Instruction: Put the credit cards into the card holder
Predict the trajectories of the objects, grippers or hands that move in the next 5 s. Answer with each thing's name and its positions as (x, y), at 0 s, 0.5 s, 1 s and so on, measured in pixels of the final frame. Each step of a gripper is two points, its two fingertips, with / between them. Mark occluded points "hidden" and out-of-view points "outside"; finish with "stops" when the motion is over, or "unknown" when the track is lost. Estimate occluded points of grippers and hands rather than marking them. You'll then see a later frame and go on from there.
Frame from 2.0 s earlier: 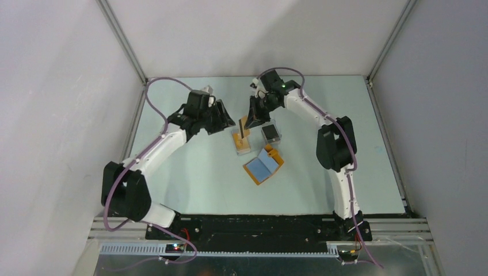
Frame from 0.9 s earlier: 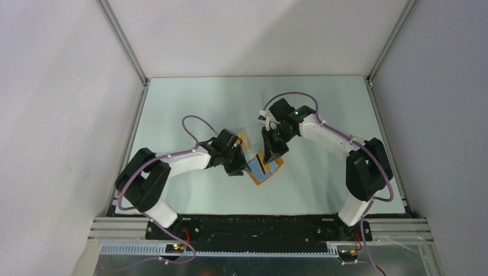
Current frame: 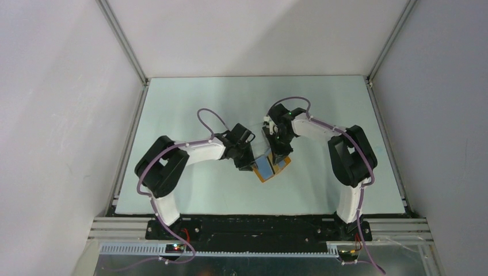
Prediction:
orange credit card with black stripe: (275, 163) (278, 163) (280, 162) (283, 161) (285, 162) (284, 166) (281, 169) stops
robot's left gripper: (253, 170)/(257, 168) (253, 169)/(257, 167) (251, 166)/(256, 165) (250, 164)/(258, 164) (251, 161)/(258, 161) (246, 159)/(256, 161) (252, 171)/(263, 168) (258, 168)/(259, 168) stops
robot's right gripper: (275, 164)/(275, 164) (280, 162)/(280, 162) (280, 168)/(280, 168) (284, 170)/(284, 170) (285, 165)/(285, 165) (286, 168)/(286, 168) (282, 170)/(282, 170) (281, 175)/(281, 175) (280, 168)/(280, 168) (272, 170)/(272, 170) (279, 170)/(279, 170)

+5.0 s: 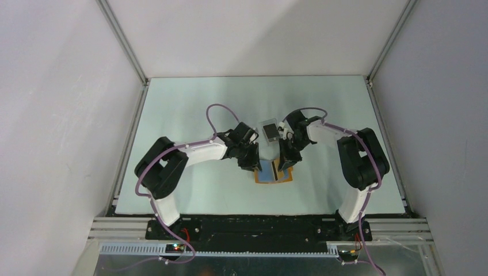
robot's left gripper: (257, 170)/(261, 170) (248, 166)/(257, 165) (267, 157)/(267, 157) (255, 177)/(255, 177) stops

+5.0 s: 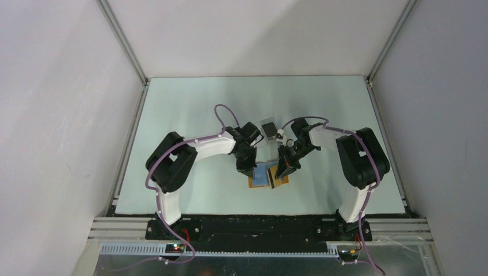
orange credit card with black stripe: (275, 177) (274, 179) (272, 179) (271, 176) (268, 173) (267, 171) (266, 169) (264, 169) stops
robot's right gripper: (276, 178)/(276, 178) (275, 181)/(275, 181) (274, 181)/(274, 181) (272, 177)/(272, 177) (269, 175)/(269, 175) (268, 171)/(268, 171) (266, 170)/(266, 170) (265, 171)/(265, 171) (260, 170)/(265, 171) (256, 170)/(266, 171) (255, 171)/(265, 171)

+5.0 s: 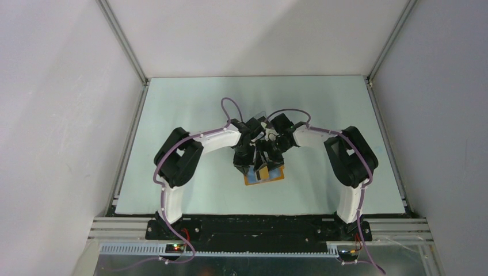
orange credit card with black stripe: (262, 171) (262, 171) (261, 171) (258, 172) (257, 171) (254, 171) (253, 171) (252, 170) (250, 167) stops
robot's left gripper: (246, 174)/(246, 174) (246, 174)/(246, 174) (246, 174)/(246, 174) (242, 173)/(242, 173) (241, 173)/(241, 173) (241, 173)/(241, 173) (241, 173)/(241, 173) (241, 173)/(241, 173) (239, 168)/(239, 168) (238, 163)/(239, 163) (238, 168)/(239, 167)
robot's right gripper: (255, 171)/(265, 171) (257, 170)/(270, 169) (257, 171)/(266, 171) (252, 173)/(262, 171) (252, 171)/(262, 170) (249, 170)/(260, 171) (248, 171)/(260, 171) (250, 166)/(259, 168) (251, 164)/(255, 165) (253, 164)/(254, 165) (256, 166)/(260, 167)

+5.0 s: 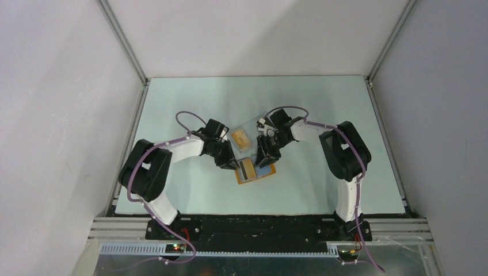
robot's left gripper: (237, 168)/(239, 167) (241, 164)/(243, 163) (240, 168)/(243, 165) (245, 162)/(248, 161) (243, 163)/(247, 161) (241, 163)/(244, 162) (244, 164)/(247, 163) (247, 162)/(249, 161) (248, 162)/(250, 161) (252, 157)/(253, 156) (257, 158)/(258, 158)

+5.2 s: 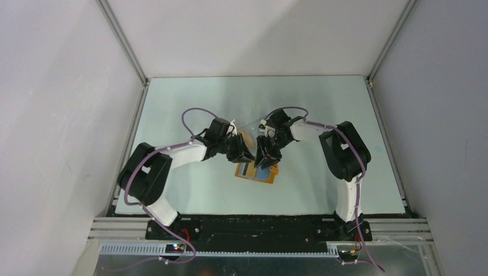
robot's left gripper: (252, 160)/(254, 159) (239, 166)/(243, 164) (242, 165)/(245, 163) (252, 164)/(256, 163) (258, 168)/(266, 167) (260, 170)/(263, 170) (260, 169)/(260, 169) (252, 158)/(252, 158) (246, 164)/(253, 164) (247, 165)/(254, 165) (235, 146)/(243, 143)
robot's right gripper: (255, 167)/(261, 168) (261, 170)/(268, 171) (269, 179)/(275, 180) (271, 177)/(275, 178) (271, 175)/(271, 175) (271, 175)/(271, 175) (271, 174)/(271, 174) (272, 171)/(272, 171) (264, 167)/(264, 167) (268, 173)/(268, 173) (268, 159)/(270, 160)

